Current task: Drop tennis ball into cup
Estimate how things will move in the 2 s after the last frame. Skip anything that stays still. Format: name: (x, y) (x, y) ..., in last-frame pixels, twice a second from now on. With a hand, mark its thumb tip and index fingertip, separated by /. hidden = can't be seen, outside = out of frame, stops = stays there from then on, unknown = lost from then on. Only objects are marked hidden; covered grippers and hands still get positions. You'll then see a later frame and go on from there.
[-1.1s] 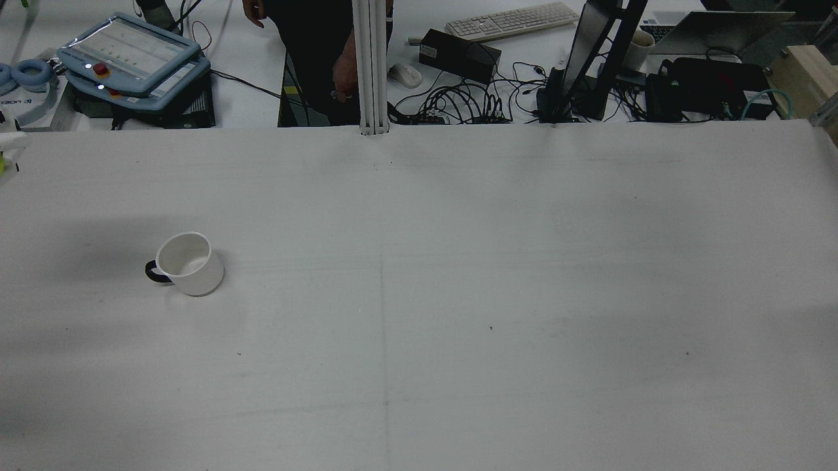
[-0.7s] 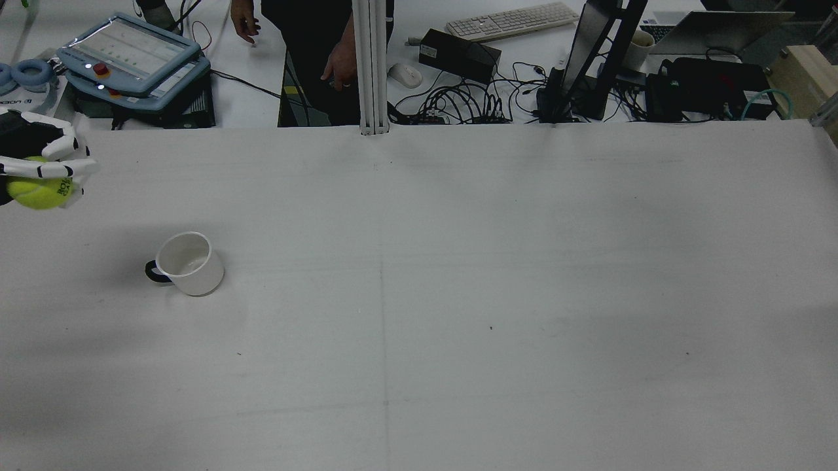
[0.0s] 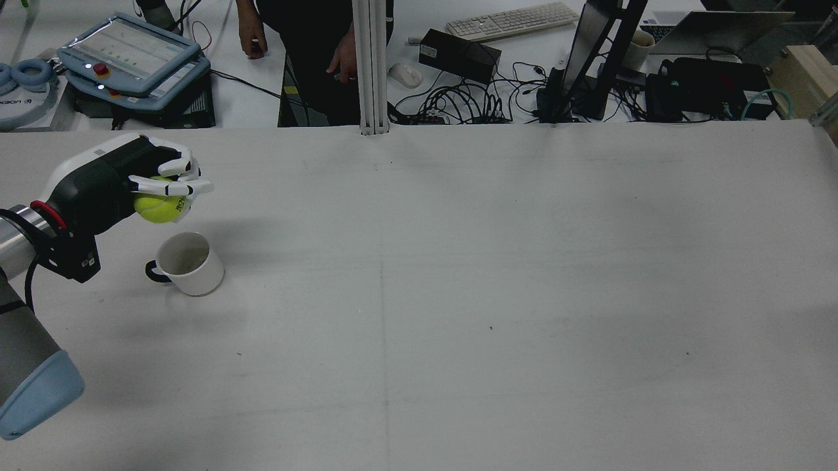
yellow tennis ball: (160, 200) (164, 203) (170, 251) (189, 261) (189, 263)
black and white robot hand: (212, 186)/(198, 171) (213, 190)/(200, 174) (200, 209)/(198, 167) (183, 187)/(189, 131) outside

